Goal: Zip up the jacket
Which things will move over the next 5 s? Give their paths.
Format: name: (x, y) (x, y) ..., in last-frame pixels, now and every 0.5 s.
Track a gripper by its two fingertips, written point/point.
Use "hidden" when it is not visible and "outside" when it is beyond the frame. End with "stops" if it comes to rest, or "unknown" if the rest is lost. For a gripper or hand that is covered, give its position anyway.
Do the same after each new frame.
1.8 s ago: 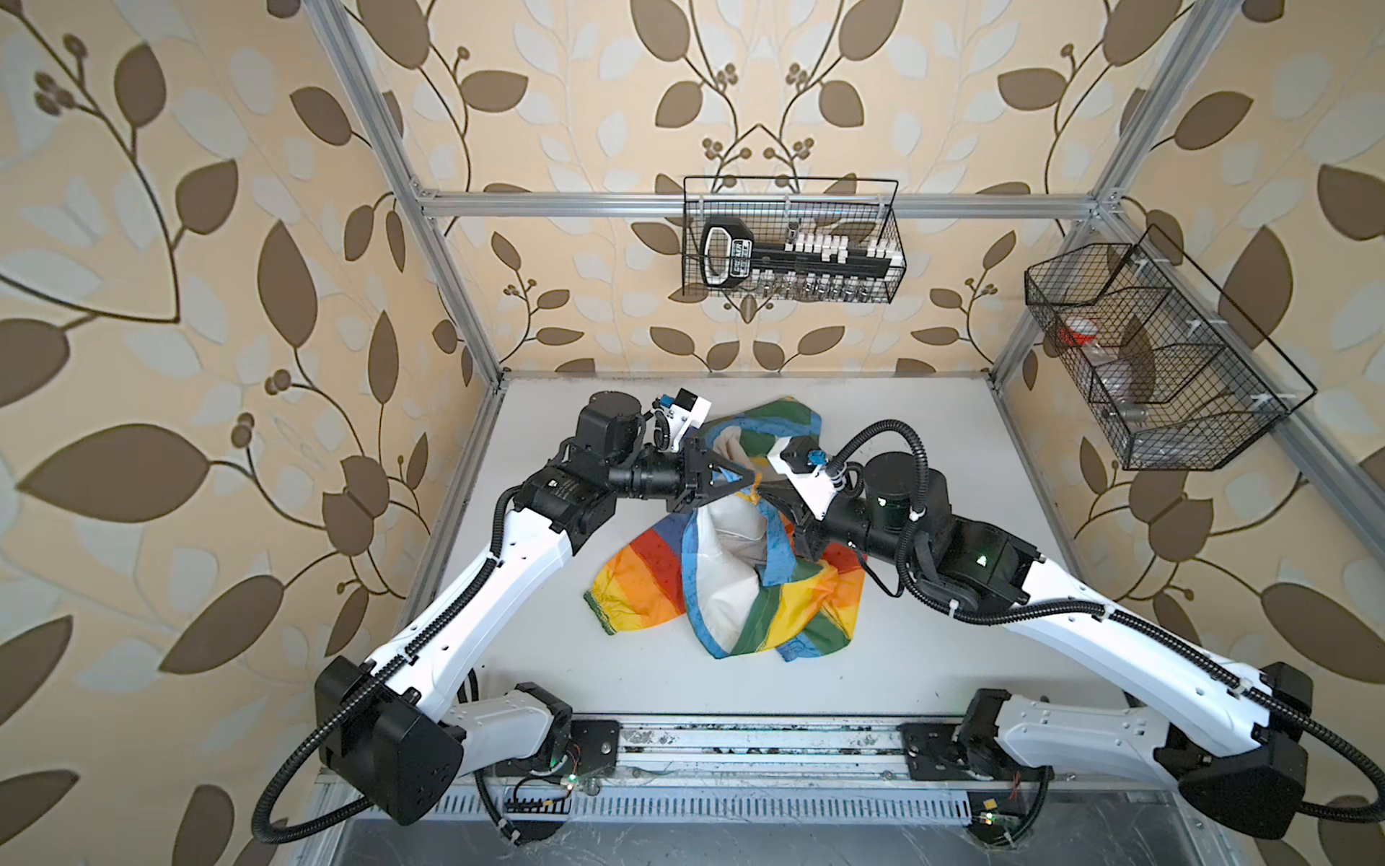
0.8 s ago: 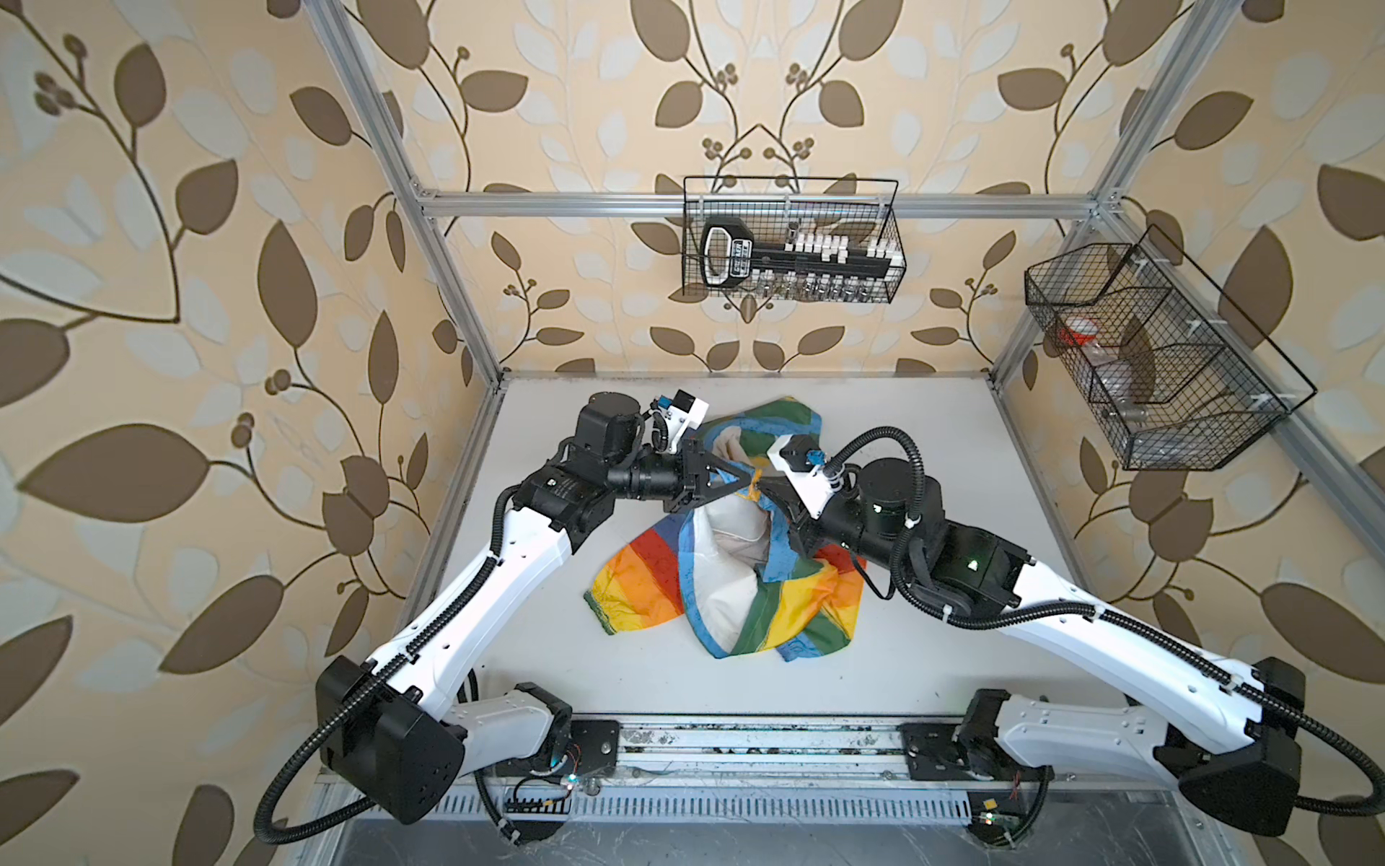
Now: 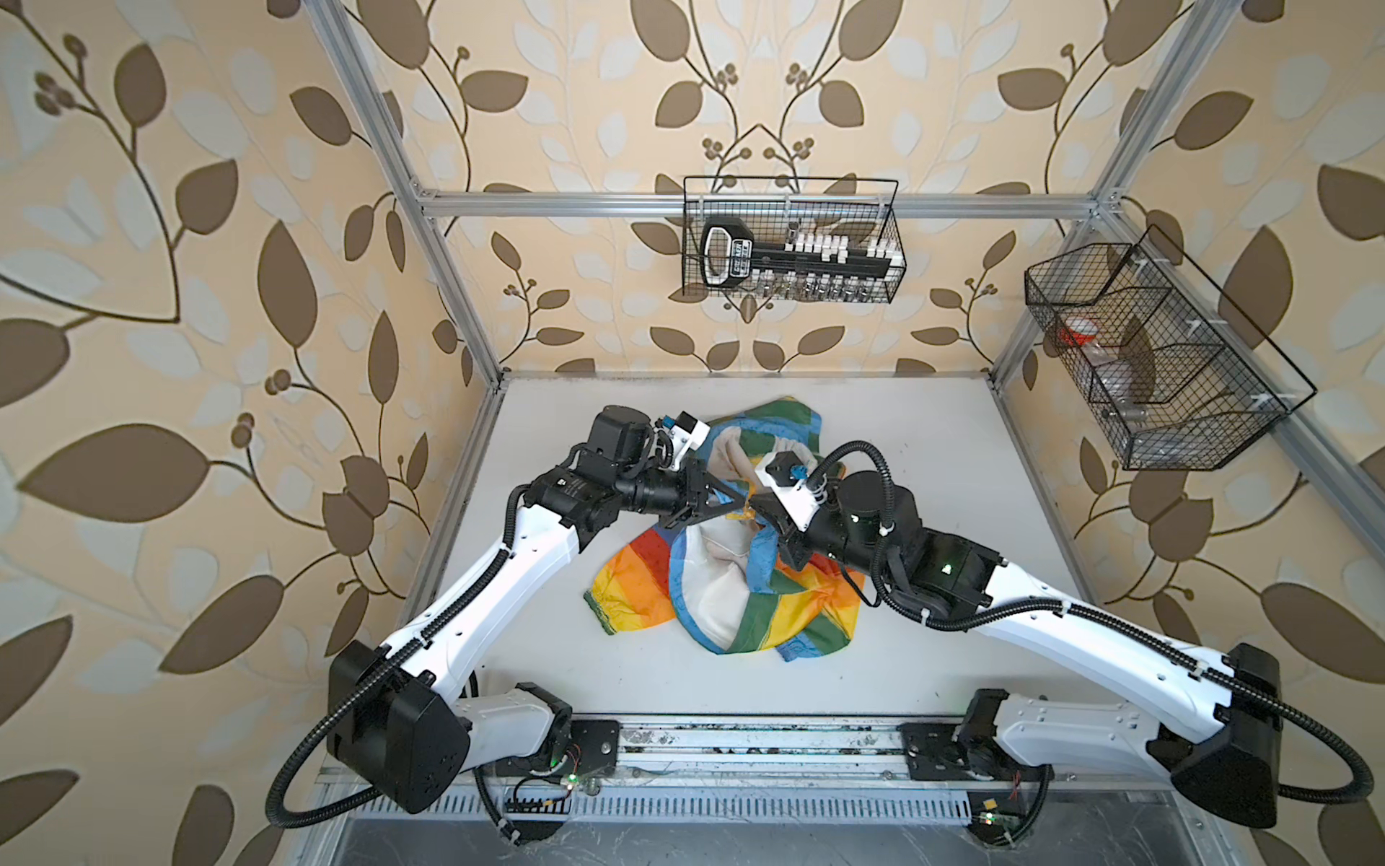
robot's left gripper: (743, 505)/(744, 505) (718, 574)/(720, 574) (690, 599)/(692, 598) (682, 601)/(684, 600) (683, 602)/(685, 601) (658, 607)/(682, 594) (650, 621)/(668, 598) (664, 604)/(673, 580) (671, 602)/(676, 587) (671, 592)/(672, 589) (677, 588)/(677, 586)
robot's right gripper: (753, 501)/(754, 500) (729, 575)/(729, 574) (702, 607)/(702, 606) (696, 602)/(696, 602) (693, 605)/(693, 605) (687, 610)/(688, 610) (686, 607)/(687, 606) (684, 603)/(685, 602) (683, 599)/(683, 599) stops

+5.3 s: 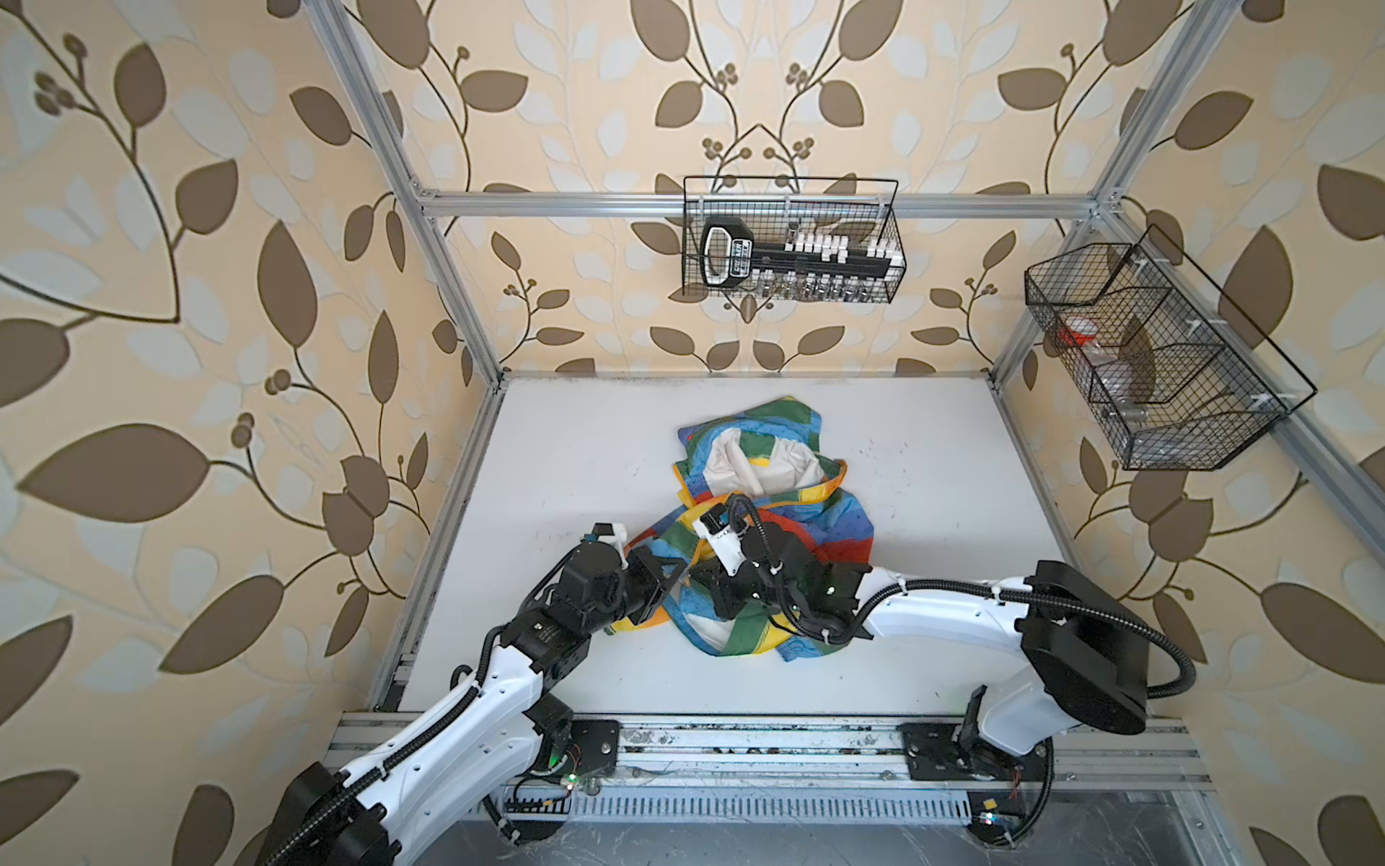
robot's left gripper: (684, 566)/(685, 564) (684, 569)/(685, 568) (668, 588)/(681, 571) (677, 602)/(688, 585) (684, 601)/(696, 585) (669, 619)/(686, 596) (681, 592)/(683, 588) stops
robot's right gripper: (695, 570)/(695, 569) (695, 567)/(696, 567) (687, 581)/(688, 581) (680, 578)/(680, 578) (683, 578)/(683, 578) (680, 577)/(680, 577) (679, 577)/(680, 576) (681, 571)/(682, 570) (679, 571)/(679, 570) (700, 568)/(721, 561) (703, 590)/(717, 609)

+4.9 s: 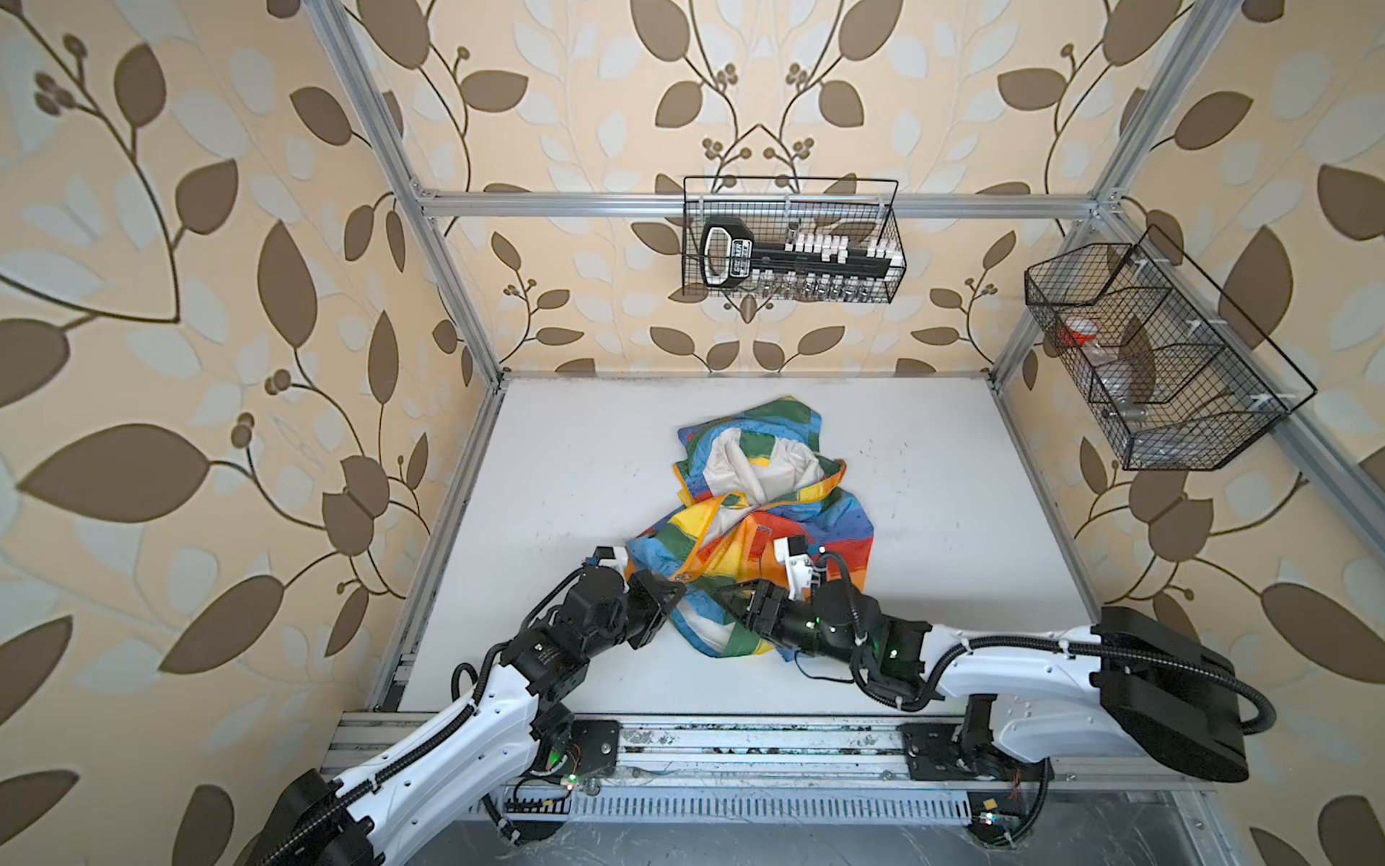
robot's left gripper: (682, 589)/(683, 588) (687, 589)/(688, 588) (689, 590)/(690, 589) (678, 607)/(693, 570) (671, 602)/(684, 574) (683, 586)/(693, 566) (698, 580)/(704, 570) (707, 583)/(708, 581) (705, 576)/(706, 575) (706, 571)/(707, 570) (706, 564)/(707, 563)
robot's right gripper: (714, 592)/(732, 605) (695, 592)/(701, 618) (696, 567)/(696, 585) (702, 566)/(702, 571) (720, 585)/(720, 587) (722, 588)/(722, 589) (722, 588)/(722, 588) (722, 586)/(722, 587) (721, 575)/(724, 581) stops

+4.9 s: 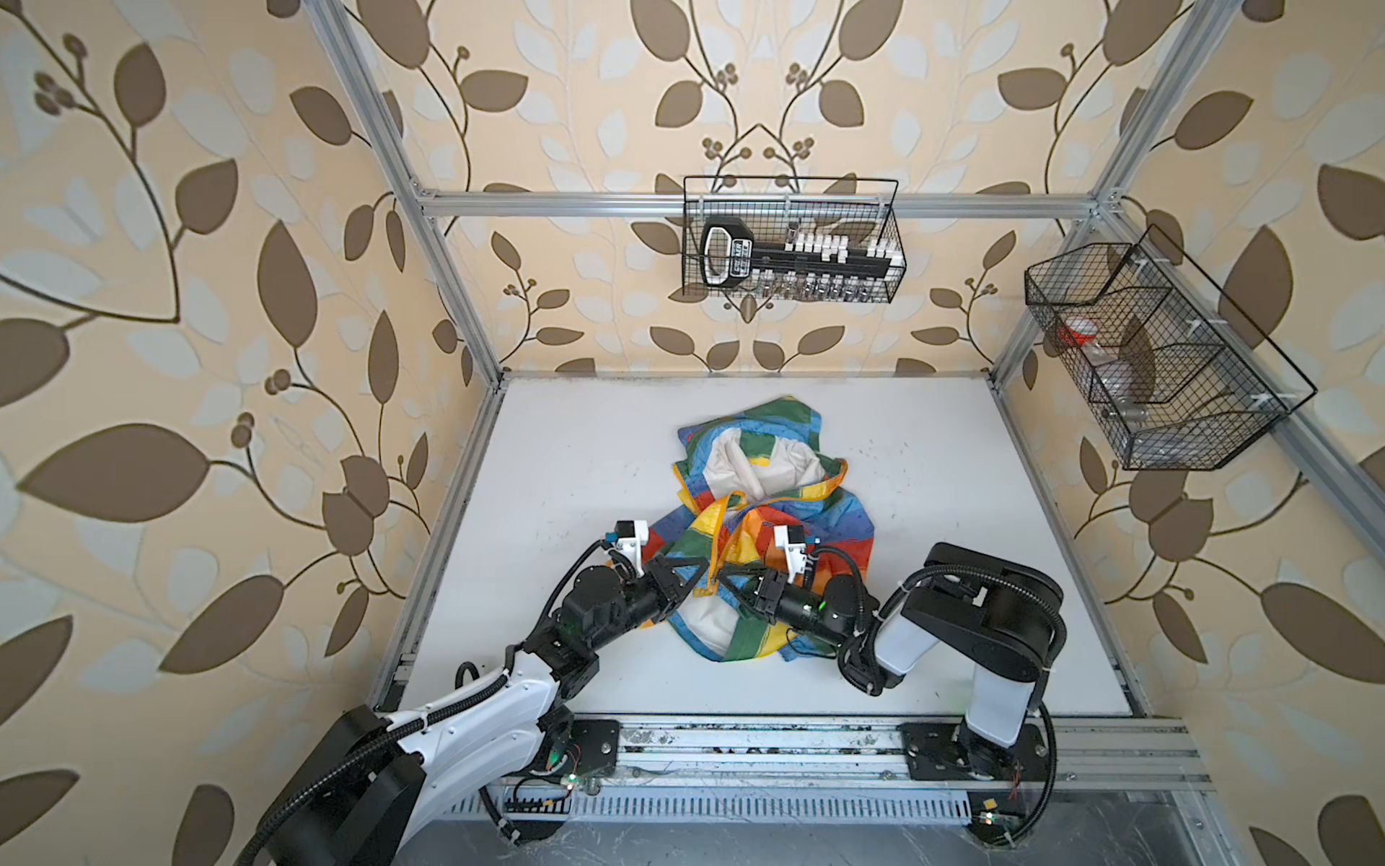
robot's right gripper: (719, 575)/(721, 578) (719, 568)/(719, 568) (725, 559)/(725, 559) (722, 558)/(722, 558) (724, 549)/(726, 554) (726, 547)/(726, 549) (730, 541)/(730, 541) (739, 541)/(739, 541) (728, 548)/(730, 553) (773, 594)/(777, 600) (773, 583)/(778, 583)

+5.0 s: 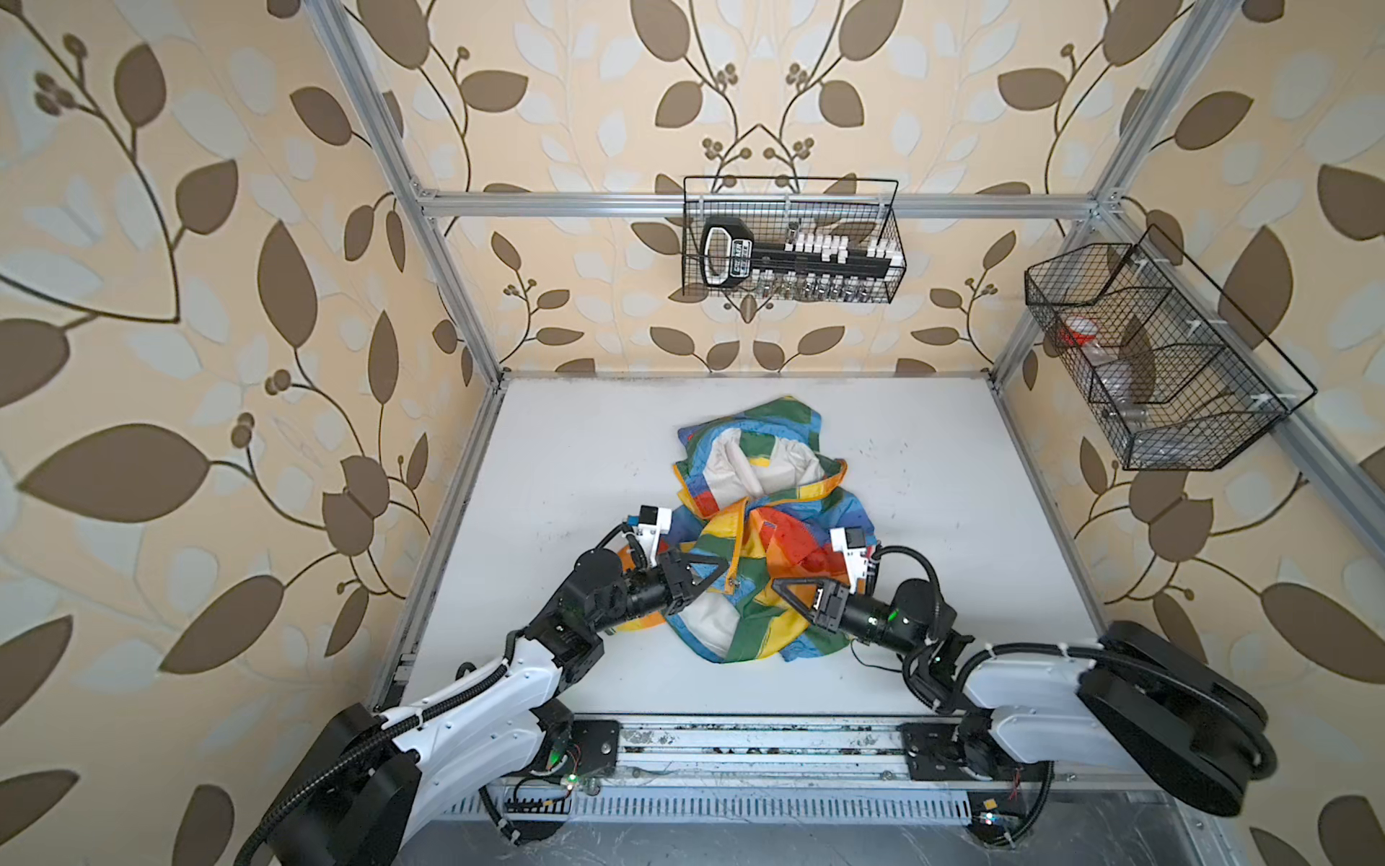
robot's left gripper: (726, 565)/(727, 564) (726, 572)/(726, 572) (726, 572)/(726, 572) (693, 599)/(711, 575) (684, 624)/(701, 588) (705, 619)/(724, 589) (686, 618)/(698, 597) (686, 602)/(697, 581) (695, 602)/(703, 590) (698, 593)/(698, 591) (695, 616)/(717, 592)
robot's right gripper: (774, 583)/(778, 583) (757, 549)/(768, 550) (725, 545)/(730, 547) (723, 544)/(723, 544) (716, 547)/(717, 547) (716, 547)/(716, 547) (724, 543)/(724, 543) (720, 553)/(721, 553) (720, 554)/(720, 554) (717, 566)/(724, 568) (711, 562)/(711, 562)

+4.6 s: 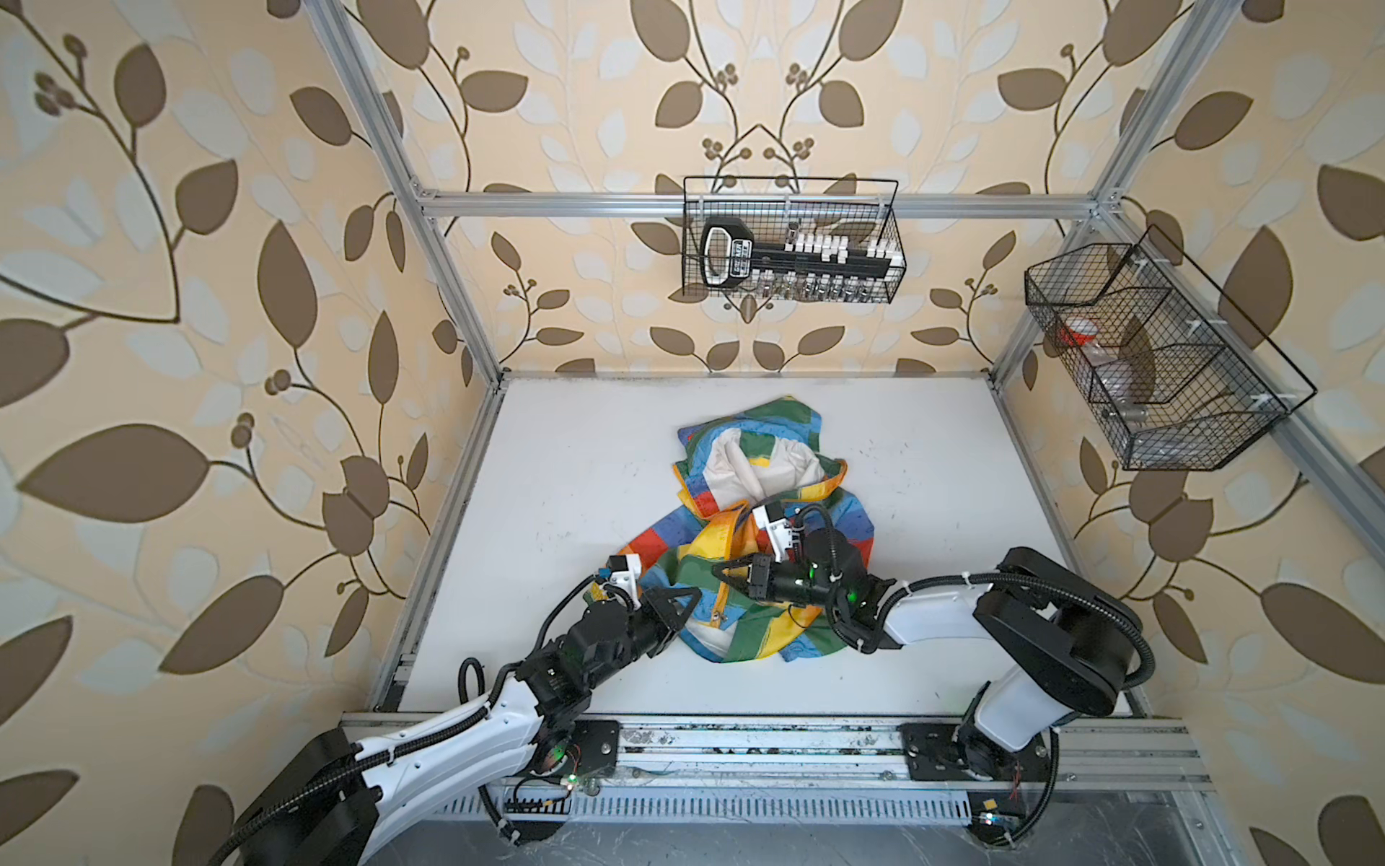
robot's left gripper: (697, 594)/(699, 591) (696, 620)/(720, 597) (718, 608)/(731, 601) (722, 604)/(725, 603) (714, 616)/(715, 615) (716, 613)/(718, 613) (704, 624)/(727, 612) (705, 611)/(735, 592) (764, 581)/(770, 577) stops
robot's right gripper: (715, 570)/(718, 571) (708, 557)/(709, 558) (709, 550)/(709, 550) (721, 527)/(721, 527) (734, 522)/(752, 528) (738, 598)/(756, 603) (735, 586)/(736, 587) (769, 586)/(770, 586) (769, 580)/(769, 580) (789, 572)/(798, 571) (770, 596)/(774, 594)

